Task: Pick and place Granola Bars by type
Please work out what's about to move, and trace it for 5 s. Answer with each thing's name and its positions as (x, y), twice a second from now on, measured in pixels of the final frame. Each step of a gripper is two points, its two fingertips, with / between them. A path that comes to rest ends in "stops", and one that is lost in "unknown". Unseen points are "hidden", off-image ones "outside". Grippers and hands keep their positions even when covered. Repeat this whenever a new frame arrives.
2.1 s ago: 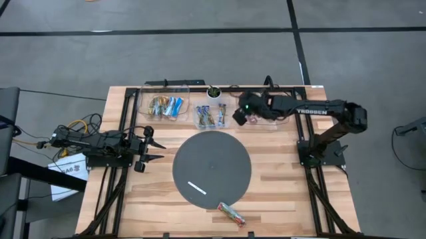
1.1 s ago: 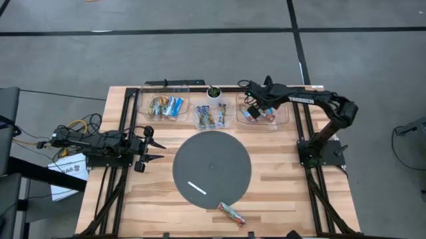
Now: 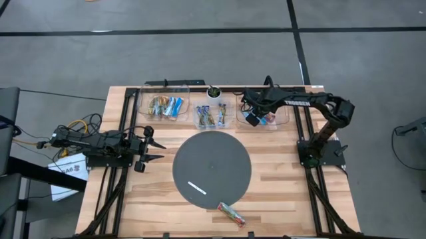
red and green granola bar: (232, 214) (232, 214) (232, 214) (232, 214) (232, 214) (232, 214) (232, 214) (231, 214) (228, 205) (220, 170) (229, 131)
robot's right gripper: (259, 111)/(261, 109) (251, 112)/(254, 109) (241, 146)/(244, 143) (230, 175)/(232, 171) (228, 207)/(229, 202) (232, 220)/(235, 210) (232, 220)/(235, 210) (232, 216)/(234, 211) (228, 211)/(228, 211) (216, 175)/(216, 174) (224, 133)/(224, 133)

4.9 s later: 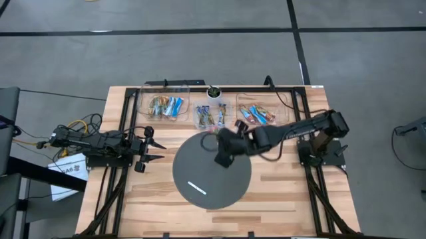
red and green granola bar: (226, 137) (244, 108) (250, 105) (250, 112) (249, 116) stops
robot's right gripper: (221, 141)/(221, 140) (244, 112)/(244, 112) (260, 99)/(261, 98) (257, 106)/(257, 106) (253, 115)/(254, 114) (251, 116)/(254, 112) (255, 124)/(259, 120) (260, 148)/(259, 142) (269, 162)/(266, 156) (272, 161)/(269, 155) (268, 151)/(267, 145)

